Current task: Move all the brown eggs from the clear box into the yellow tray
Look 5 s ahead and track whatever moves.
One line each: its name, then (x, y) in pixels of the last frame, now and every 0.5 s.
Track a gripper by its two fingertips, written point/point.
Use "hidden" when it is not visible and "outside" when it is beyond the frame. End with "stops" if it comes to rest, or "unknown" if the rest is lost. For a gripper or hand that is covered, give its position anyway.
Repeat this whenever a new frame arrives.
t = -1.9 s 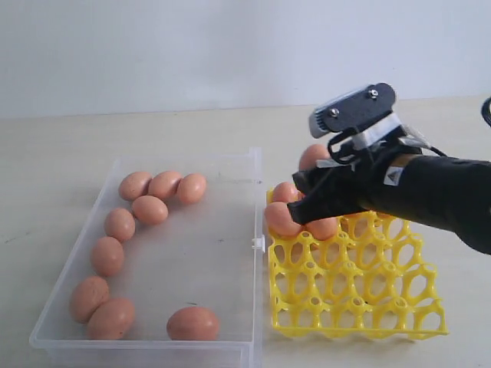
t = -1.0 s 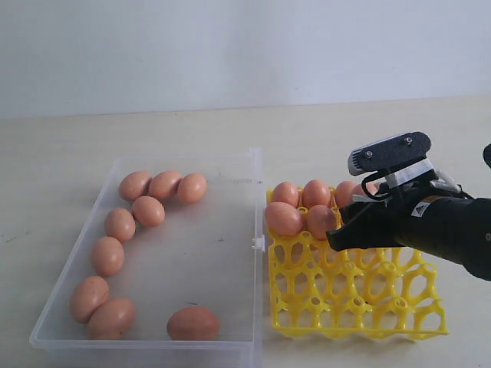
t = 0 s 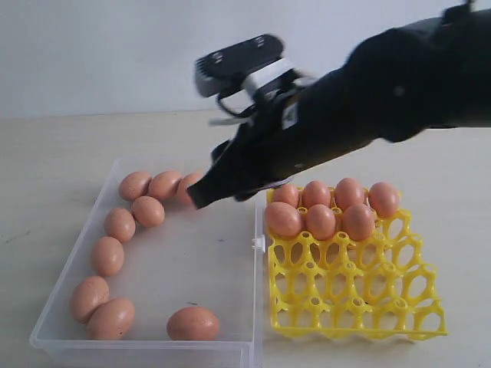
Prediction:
brown egg: (107, 256) (107, 256) (109, 254) (126, 213) (180, 181) (279, 192) (378, 203) hidden (394, 223) stops
robot's right gripper: (211, 183)/(239, 166) (90, 242)/(138, 216) (94, 276)/(135, 253) (96, 269)/(130, 249) (192, 179)/(226, 152) (335, 191)/(374, 175) (375, 214)/(415, 208) (366, 218)/(413, 209) (313, 160)/(343, 148) (178, 294)/(211, 256) (168, 353)/(197, 307)

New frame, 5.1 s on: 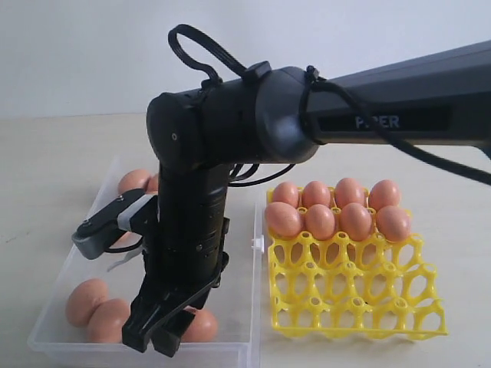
brown egg: (191, 325) (190, 303) (155, 250) (123, 241) stops
brown egg: (109, 321) (116, 305) (117, 304) (113, 306) (107, 308) (107, 308) hidden hidden hidden hidden hidden
brown egg: (87, 302) (91, 287) (93, 288) (91, 289) (90, 291) (90, 291) (90, 291) (89, 291) (89, 290) stops
brown egg: (119, 225) (119, 215) stops
clear plastic box: (163, 260) (163, 248) stops
robot's right gripper: (166, 358)/(195, 312) (170, 312)/(196, 268) (163, 288)/(188, 247) (98, 271)/(146, 253) (85, 308)/(134, 289) (81, 315)/(131, 296) (88, 301)/(131, 280) (177, 205)/(213, 184) (261, 221)/(295, 205) (283, 232)/(318, 215) (271, 244)/(305, 223)

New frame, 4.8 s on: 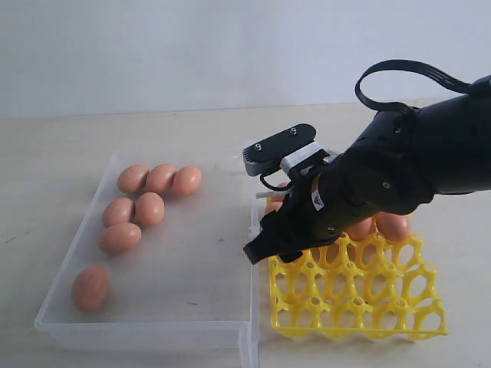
brown egg: (91, 287) (91, 287) (91, 287) (91, 287) (91, 287) (93, 284) (157, 217) (277, 192) (311, 211) (326, 222) (327, 243)
robot's right gripper: (269, 244)/(303, 224) (272, 244)/(305, 222) (209, 177)/(211, 176) (58, 270)/(104, 247) (66, 288)/(110, 266) (71, 292)/(113, 270) (116, 211)/(151, 186) (261, 213)/(296, 191) (303, 226)/(341, 212) (306, 239)/(344, 227) (271, 195)/(287, 188)

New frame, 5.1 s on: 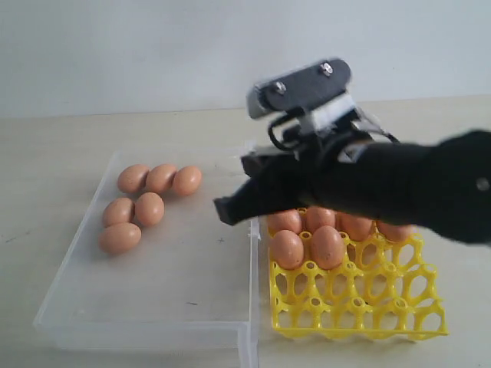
brown egg: (120, 238) (120, 238) hidden hidden hidden (292, 177) (364, 219) (370, 232) (364, 248) (366, 252) (366, 252)
robot's right gripper: (241, 164)/(244, 162) (135, 231)/(166, 211) (116, 266)/(127, 216) (107, 270)/(116, 234) (121, 186)/(148, 157) (281, 193)/(314, 174) (346, 230)/(383, 217) (351, 238)/(388, 227) (341, 225)/(372, 213) (211, 157)/(213, 156) (120, 188)/(164, 177)

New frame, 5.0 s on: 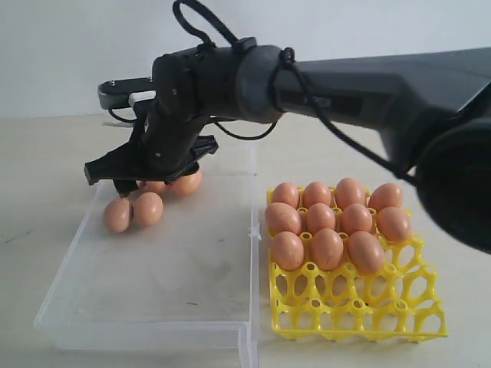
brown egg: (394, 223) hidden (394, 223) (394, 223) hidden (394, 223) (392, 222) (384, 219) (384, 219) (384, 219) hidden
brown egg: (366, 252) (366, 252) (366, 252) (366, 252) (366, 252) (366, 252) (364, 252) (354, 250) stops
brown egg: (287, 249) (287, 249) (287, 249) (287, 249) (287, 249) (287, 249) (285, 248) (276, 245) stops
brown egg: (327, 249) (327, 249) (327, 249) (327, 249) (327, 249) (327, 249) (325, 249) (316, 246) stops
brown egg: (148, 209) (152, 207) (143, 125) (217, 124) (379, 176) (422, 221) (414, 215) hidden (394, 252) stops
yellow egg tray: (351, 270) (351, 270) (351, 270) (351, 270) (351, 270) (351, 270) (348, 269) (339, 266) stops
robot's right gripper: (120, 188)/(164, 177) (132, 211)/(171, 200) (123, 138)/(156, 127) (195, 139)/(229, 123) (359, 194)/(401, 184) (397, 238)/(440, 234) (384, 225)/(424, 222) (369, 234)/(419, 230) (347, 161)/(366, 155) (201, 160)/(215, 156) (95, 200)/(136, 194)

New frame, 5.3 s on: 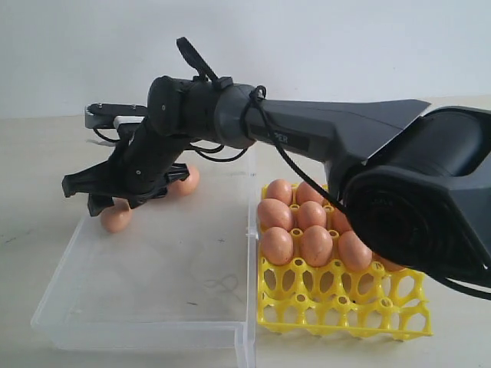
brown egg: (116, 215) (120, 202) (184, 186) (284, 204) (293, 241) (282, 247) (279, 266) (279, 276) stops
robot's right gripper: (91, 209)/(131, 203) (101, 219)/(135, 212) (155, 166)/(188, 149) (287, 243)/(322, 219) (275, 263)/(308, 236) (266, 276)/(298, 250) (260, 280)/(299, 251) (260, 176)/(261, 175) (123, 173)/(166, 158) (162, 155)/(203, 157) (168, 170)/(208, 171)

